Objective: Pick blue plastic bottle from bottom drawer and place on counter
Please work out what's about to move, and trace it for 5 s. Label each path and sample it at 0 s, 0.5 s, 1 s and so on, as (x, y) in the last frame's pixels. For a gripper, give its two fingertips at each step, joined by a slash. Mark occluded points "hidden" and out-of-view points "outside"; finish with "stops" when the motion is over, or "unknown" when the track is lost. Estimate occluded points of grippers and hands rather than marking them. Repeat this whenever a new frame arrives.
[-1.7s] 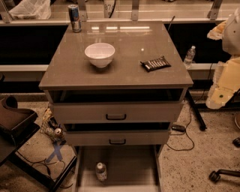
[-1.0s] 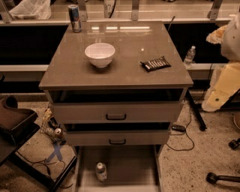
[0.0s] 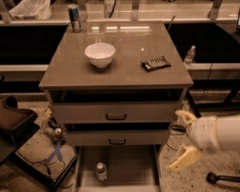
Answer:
robot gripper: (168, 169)/(177, 112) (157, 168)/(176, 119) (150, 170)/(173, 125) (142, 174)/(165, 132) (129, 180)/(150, 142) (119, 185)/(140, 149) (111, 190)/(130, 156) (109, 189)/(128, 156) (106, 188)/(124, 156) (103, 187)/(118, 155) (100, 186)/(112, 154)

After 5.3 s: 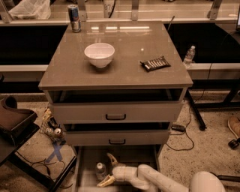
clear plastic bottle with white cap and label: (101, 172) (101, 172) (100, 173) (99, 174) (99, 172) (100, 165) (103, 160) (105, 146) (105, 142) (113, 122) (120, 98)
robot gripper: (98, 186)/(108, 154) (94, 179)/(99, 160) (92, 177)/(96, 164) (92, 177)/(96, 164) (91, 176)/(95, 163) (92, 168)/(97, 154) (94, 162)/(100, 147) (95, 147)/(102, 133) (94, 142)/(103, 128) (102, 120)/(112, 108) (108, 94)/(120, 83)

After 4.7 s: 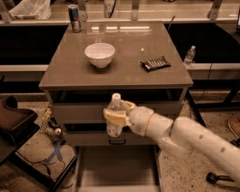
clear plastic bottle with white cap and label: (116, 116) (123, 89) (130, 62) (134, 43) (133, 30) (132, 10) (123, 1) (111, 0) (110, 0) (111, 0) (114, 0)
robot gripper: (104, 112)/(116, 101) (110, 84)/(122, 73) (116, 56)/(129, 45) (120, 37)/(134, 26) (118, 24)/(132, 13) (119, 6)/(132, 1) (111, 0)/(123, 0) (99, 0)/(110, 0) (98, 0)/(109, 0) (99, 0)/(109, 0) (104, 0)/(113, 0)

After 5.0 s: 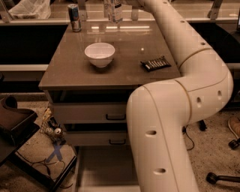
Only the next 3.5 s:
clear plastic bottle with white cap and label: (114, 0) (117, 6) (119, 10) (119, 14) (118, 18) (118, 21) stops
robot gripper: (104, 0)/(113, 0) (108, 0)/(116, 0) (110, 2)/(118, 0) (111, 5)/(118, 0) (110, 10)/(118, 4) (109, 13)/(117, 8) stops

